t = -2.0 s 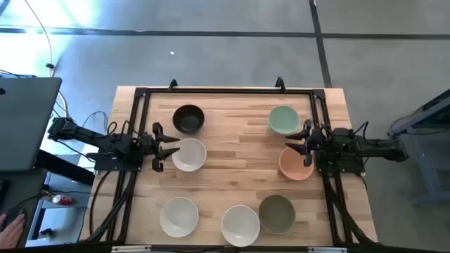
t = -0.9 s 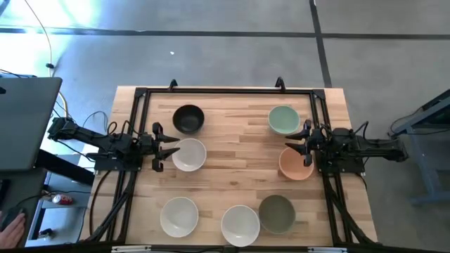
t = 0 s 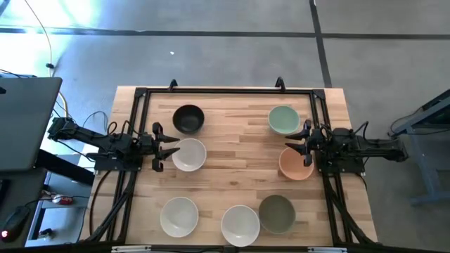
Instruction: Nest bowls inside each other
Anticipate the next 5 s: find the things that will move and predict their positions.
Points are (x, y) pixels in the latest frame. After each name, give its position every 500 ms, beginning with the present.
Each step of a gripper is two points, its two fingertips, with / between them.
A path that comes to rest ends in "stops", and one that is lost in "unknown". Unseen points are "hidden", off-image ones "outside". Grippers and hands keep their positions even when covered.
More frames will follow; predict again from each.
robot's left gripper: (180, 141)/(180, 148) (180, 141)/(180, 149) (180, 143)/(180, 149) (181, 142)/(181, 148) (179, 137)/(179, 144) (179, 138)/(178, 145) (179, 139)/(178, 145) (179, 142)/(178, 149) (179, 140)/(178, 147) (176, 130)/(177, 140) (180, 131)/(180, 139)
robot's right gripper: (284, 143)/(285, 138) (284, 143)/(285, 138) (284, 143)/(285, 138) (284, 143)/(285, 138) (284, 143)/(285, 137) (285, 140)/(285, 134) (285, 137)/(286, 131) (286, 135)/(286, 130) (286, 139)/(286, 134) (289, 135)/(288, 131) (292, 135)/(291, 130)

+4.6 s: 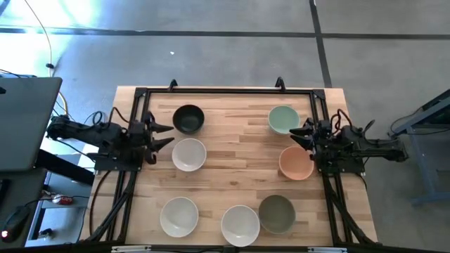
robot's left gripper: (174, 128)/(175, 138) (180, 131)/(181, 139) (176, 126)/(178, 134) (170, 128)/(174, 136) (164, 116)/(170, 122) (169, 115)/(175, 118) (169, 114)/(176, 116) (173, 114)/(179, 116) (175, 118)/(180, 119) (180, 117)/(180, 117) (181, 113)/(181, 113)
robot's right gripper: (290, 135)/(289, 131) (292, 134)/(291, 129) (278, 133)/(278, 127) (276, 127)/(276, 121) stops

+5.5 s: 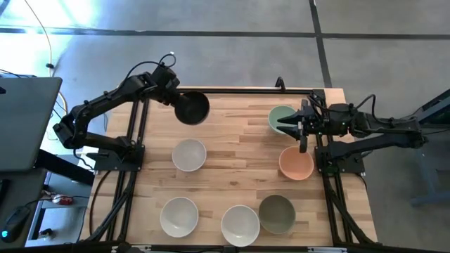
black bowl: (192, 108) (192, 112) (191, 120) (189, 134) (188, 144) (188, 150) (189, 154) (192, 155) (196, 157) (199, 158) (199, 159)
white bowl: (189, 155) (189, 155) (189, 155) (189, 155) (189, 155) (189, 155) (189, 156) (192, 157) (196, 159) (199, 160) (199, 161)
robot's left gripper: (181, 101)/(181, 101) (182, 102)/(182, 102) (181, 112)/(181, 112) (182, 125)/(182, 125) (181, 133)/(181, 133) (178, 138)/(178, 138) (182, 143)/(182, 143) (183, 141)/(183, 141) (183, 143)/(184, 144) (191, 147)/(192, 149) (188, 143)/(192, 148)

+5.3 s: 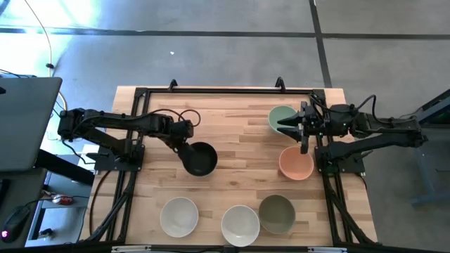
robot's left gripper: (183, 146)/(187, 151) (186, 150)/(188, 153) (192, 151)/(192, 151) (196, 149)/(198, 152) (197, 141)/(200, 144) (213, 113)/(216, 119) (218, 113)/(222, 119) (207, 105)/(211, 111) (196, 99)/(201, 105) (188, 97)/(193, 104) (187, 97)/(192, 103)
robot's right gripper: (276, 128)/(277, 122) (276, 128)/(277, 122) (276, 128)/(277, 122) (276, 129)/(277, 123) (276, 131)/(277, 126) (280, 130)/(282, 126) (296, 121)/(301, 119) (301, 117)/(307, 117) (298, 119)/(303, 118) stops

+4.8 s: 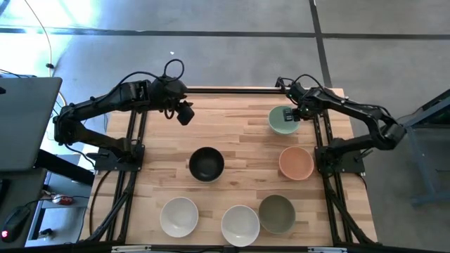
mint green bowl: (284, 119) (284, 119) (282, 121) (279, 123) (277, 121) (275, 118) (269, 115) (249, 123) (232, 140) (219, 146) (212, 153)
robot's left gripper: (187, 97)/(192, 103) (187, 97)/(192, 104) (187, 97)/(192, 104) (181, 99)/(187, 106) (175, 96)/(180, 103) (164, 103)/(169, 109) (163, 109)/(168, 115) (162, 109)/(167, 115) (162, 109)/(167, 114) (156, 104)/(161, 110) (154, 101)/(159, 107)
robot's right gripper: (297, 119)/(302, 118) (295, 121)/(300, 120) (294, 122)/(295, 122) (292, 122)/(292, 122) (290, 118)/(290, 118) (286, 122)/(286, 122) (287, 108)/(287, 108) (260, 119)/(260, 119) (245, 129)/(245, 129) (232, 142)/(232, 142) (226, 147)/(226, 147)

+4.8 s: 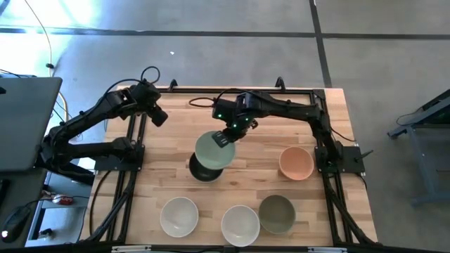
black bowl: (207, 164) (207, 164) (207, 164) (207, 164) (207, 165) (206, 167) (206, 168) (208, 168) (211, 165) (217, 155) (217, 155)
white bowl: (207, 166) (207, 166) (207, 166) (207, 166) (207, 167) (206, 168) (206, 170) (208, 169) (211, 167) (217, 157) (217, 156)
mint green bowl: (215, 150) (208, 159) (205, 160) (205, 162) (205, 164) (205, 166) (205, 168) (208, 167) (210, 164) (216, 155) (217, 154)
robot's right gripper: (229, 142)/(229, 142) (220, 152)/(220, 152) (219, 150)/(219, 150) (217, 154)/(217, 154) (218, 152)/(218, 152) (218, 152)/(219, 151) (218, 158)/(218, 158) (219, 157)/(219, 157) (223, 154)/(223, 154) (228, 145)/(228, 145) (228, 144)/(229, 143)

